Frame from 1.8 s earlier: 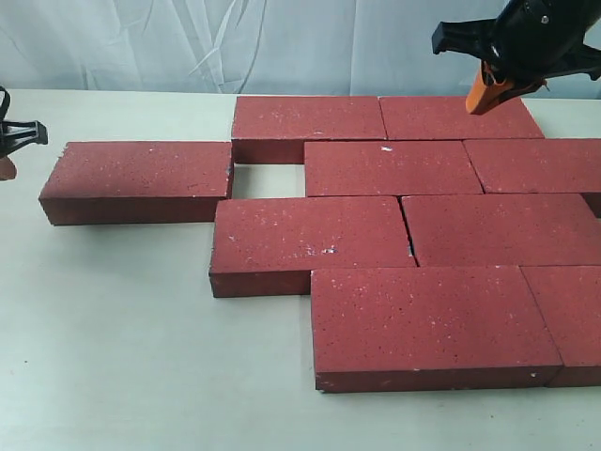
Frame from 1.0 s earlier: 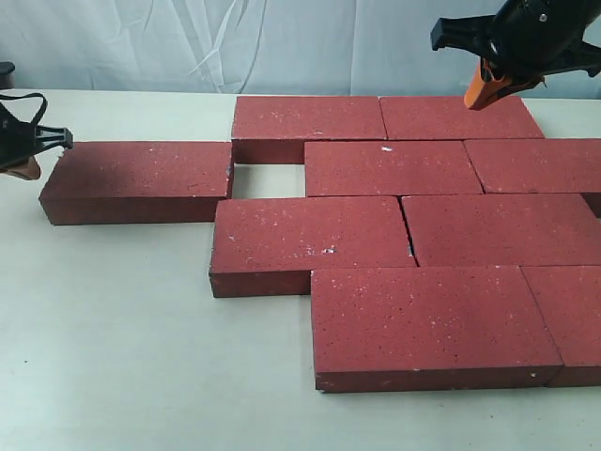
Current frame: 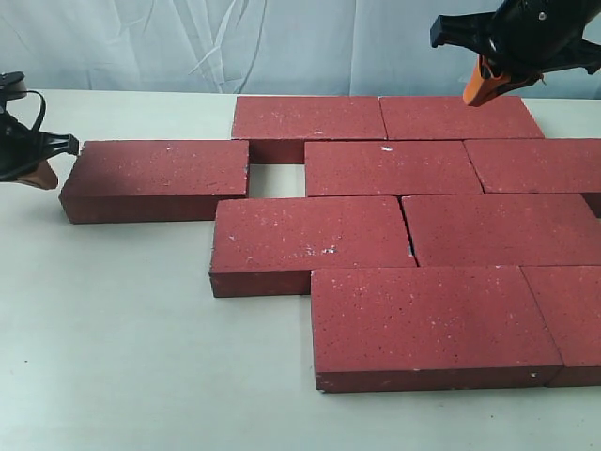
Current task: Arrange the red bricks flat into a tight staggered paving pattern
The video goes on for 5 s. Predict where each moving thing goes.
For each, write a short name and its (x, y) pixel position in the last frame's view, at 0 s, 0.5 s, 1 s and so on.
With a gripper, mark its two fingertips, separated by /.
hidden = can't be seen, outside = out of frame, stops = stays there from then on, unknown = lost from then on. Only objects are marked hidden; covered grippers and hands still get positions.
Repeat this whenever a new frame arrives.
red brick: (156, 181) (156, 181) (174, 181) (193, 181) (202, 181) (209, 181) (215, 181) stops
robot's left gripper: (53, 182)/(53, 182) (56, 187)/(57, 187) (76, 189)/(77, 189) (105, 189)/(105, 189) (119, 187)/(120, 187) (93, 189)/(93, 189) (130, 189)/(130, 189) (102, 194)/(103, 194) (92, 171)/(92, 171) (88, 156)/(88, 156) (70, 99)/(70, 99)
robot's right gripper: (469, 101)/(469, 101) (469, 101)/(469, 101) (469, 101)/(469, 101) (469, 100)/(469, 100) (469, 100)/(469, 100) (469, 100)/(469, 100) (469, 100)/(469, 100) (469, 100)/(469, 100) (468, 104)/(468, 104) (462, 125)/(462, 125) (479, 110)/(479, 110)

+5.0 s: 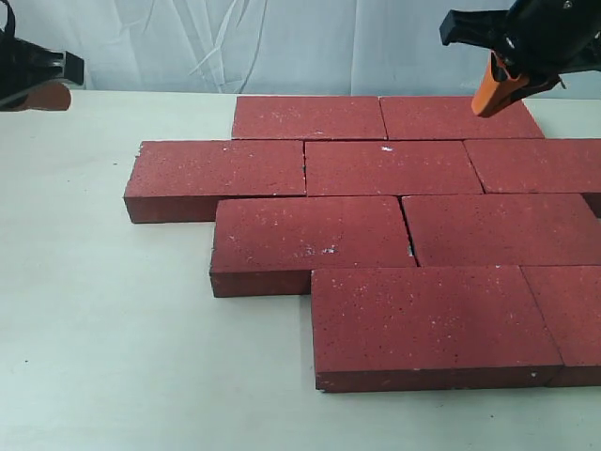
robot's left gripper: (70, 99)/(70, 99) (26, 46)/(26, 46) outside outside outside outside outside outside outside outside outside
robot's right gripper: (479, 110)/(479, 110) (515, 90)/(515, 90) (552, 73)/(552, 73) (558, 67)/(558, 67) stops

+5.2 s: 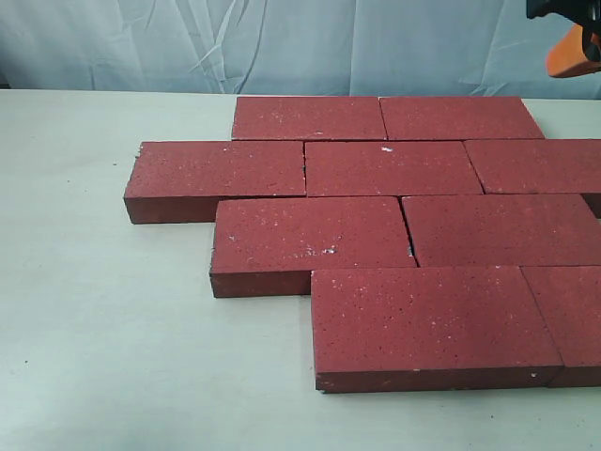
robot's right gripper: (556, 66)/(556, 66) (556, 66)/(556, 66) (556, 66)/(556, 66) (562, 66)/(562, 66) (583, 65)/(583, 65) (599, 54)/(599, 54) outside outside outside outside outside

